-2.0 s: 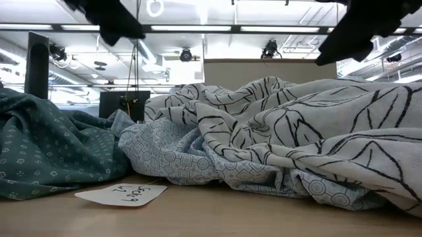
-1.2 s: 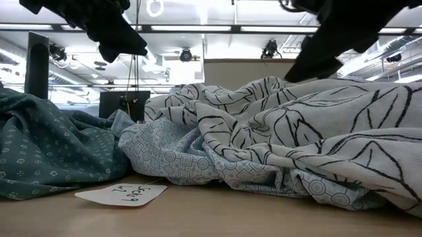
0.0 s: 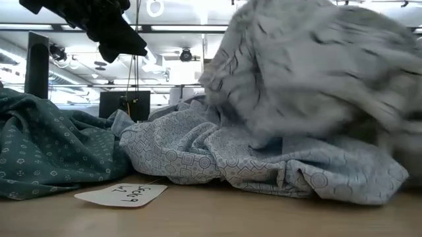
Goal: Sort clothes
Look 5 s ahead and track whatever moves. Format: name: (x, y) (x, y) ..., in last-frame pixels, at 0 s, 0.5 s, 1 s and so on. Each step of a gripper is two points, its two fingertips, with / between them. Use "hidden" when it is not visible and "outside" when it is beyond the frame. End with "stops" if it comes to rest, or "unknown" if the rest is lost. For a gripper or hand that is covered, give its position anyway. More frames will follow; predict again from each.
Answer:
white garment with black leaf print: (320, 74) (290, 49) (285, 38) (268, 29) (279, 37) (291, 52) hidden hidden hidden hidden hidden
light blue geometric-print shirt: (262, 153) (270, 144) stops
robot's left gripper: (146, 53)/(145, 46) (146, 53)/(145, 46) (147, 54)/(146, 48) (149, 69)/(148, 64) (149, 68)/(148, 62) (149, 68)/(148, 62) (149, 68)/(148, 62) (149, 68)/(148, 63) (148, 66)/(147, 60) (134, 75)/(133, 68) (78, 102)/(76, 95)
robot's right gripper: outside outside outside outside outside (261, 16)/(262, 16) (269, 44)/(273, 48) (285, 23)/(288, 28) (317, 5)/(317, 11) (346, 48)/(345, 51) (346, 60)/(345, 63)

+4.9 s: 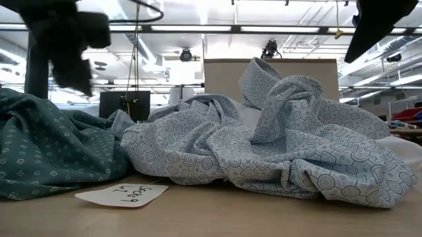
dark green patterned garment: (54, 146) (54, 146) (59, 150) (67, 140) (92, 105) (138, 95) (164, 99) (168, 106) stops
light blue geometric-print shirt: (270, 144) (270, 144) (277, 144) (290, 141) stops
white handwritten paper tag: (123, 195) (123, 195) (127, 196) (138, 197) stops
robot's left gripper: (91, 97)/(88, 89) (56, 123)/(56, 118) (59, 161)/(59, 160) (96, 77)/(96, 77) outside outside outside (252, 45)/(253, 44) (237, 50)/(241, 46) (221, 9)/(224, 3) (173, 20)/(175, 13)
robot's right gripper: (349, 59)/(347, 62) (339, 57)/(339, 61) (342, 56)/(341, 60) (342, 56)/(342, 60) (343, 62)/(342, 65) (344, 75)/(342, 80) (344, 76)/(343, 80) stops

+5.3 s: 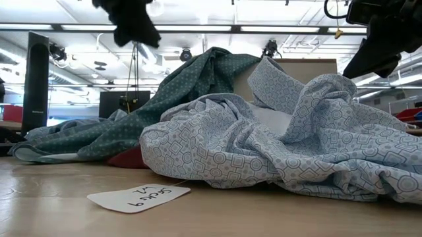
dark green patterned garment: (168, 107) (168, 107) (168, 108) (167, 115) (165, 105) (181, 80) (221, 56) (231, 63) (224, 77) stops
robot's left gripper: (159, 48)/(160, 41) (162, 74)/(164, 67) (168, 108)/(172, 105) (168, 125)/(169, 125) (180, 44)/(180, 44) outside outside (246, 7)/(246, 7) (259, 61)/(259, 60) (246, 76)/(251, 73) (221, 42)/(224, 39)
robot's right gripper: (345, 75)/(344, 78) (344, 75)/(343, 78) (341, 75)/(340, 78) (341, 74)/(340, 76) (340, 73)/(339, 76) (339, 71)/(338, 73) (331, 72)/(331, 74) stops

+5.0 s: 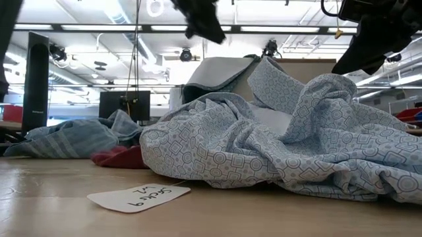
dark green patterned garment: (222, 79) (222, 79) (222, 79) (222, 79) (222, 75) (222, 66) (225, 67) (226, 71) (226, 72) (226, 74) (224, 77)
robot's left gripper: (221, 42)/(224, 39) (184, 56)/(186, 51) (181, 90)/(183, 86) (187, 127)/(190, 126) (198, 75)/(198, 75) (224, 4)/(224, 4) (257, 31)/(257, 30) (237, 48)/(241, 44) (219, 43)/(221, 39) (250, 73)/(252, 71) (261, 108)/(265, 106)

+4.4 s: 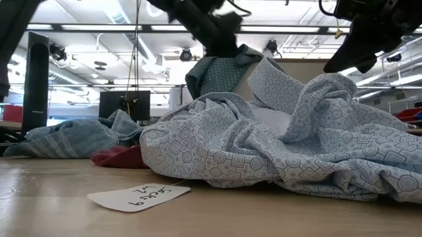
dark green patterned garment: (226, 74) (224, 77) (223, 79) (223, 79) (223, 79) (223, 78) (221, 72) (231, 53) (247, 66) hidden hidden
robot's left gripper: (242, 68)/(244, 66) (263, 100)/(267, 98) (261, 117)/(265, 115) (248, 53)/(251, 50) (214, 45)/(216, 41) (198, 66)/(201, 64) (201, 60)/(201, 60) (224, 5)/(225, 5) (241, 24)/(241, 24) (256, 85)/(256, 84) (251, 94)/(257, 90)

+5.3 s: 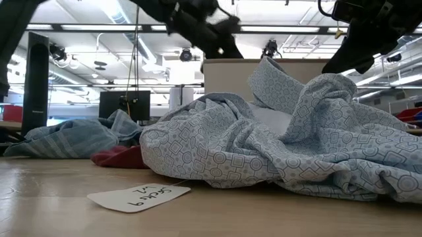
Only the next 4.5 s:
light blue geometric-print shirt: (290, 141) (290, 141) (290, 141) (288, 134) (285, 123) (282, 111) (261, 96) (229, 78) (247, 47) (251, 80)
red and pink sock: (152, 158) (152, 158) (152, 158) (153, 157) (156, 157) (159, 156) (170, 155) (187, 155) stops
white handwritten paper tag: (138, 197) (138, 197) (138, 197) (161, 195) (199, 190) (237, 186) (256, 176) (262, 162) (264, 161) (269, 161)
robot's left gripper: (241, 69)/(246, 64) (208, 26)/(210, 19) (152, 25)/(150, 17) (137, 61)/(133, 55) (137, 69)/(132, 60) stops
robot's right gripper: (324, 73)/(323, 75) (325, 73)/(324, 75) (326, 84)/(325, 89) (298, 113)/(296, 115) (277, 126)/(277, 126) (253, 13)/(253, 13) outside outside outside outside

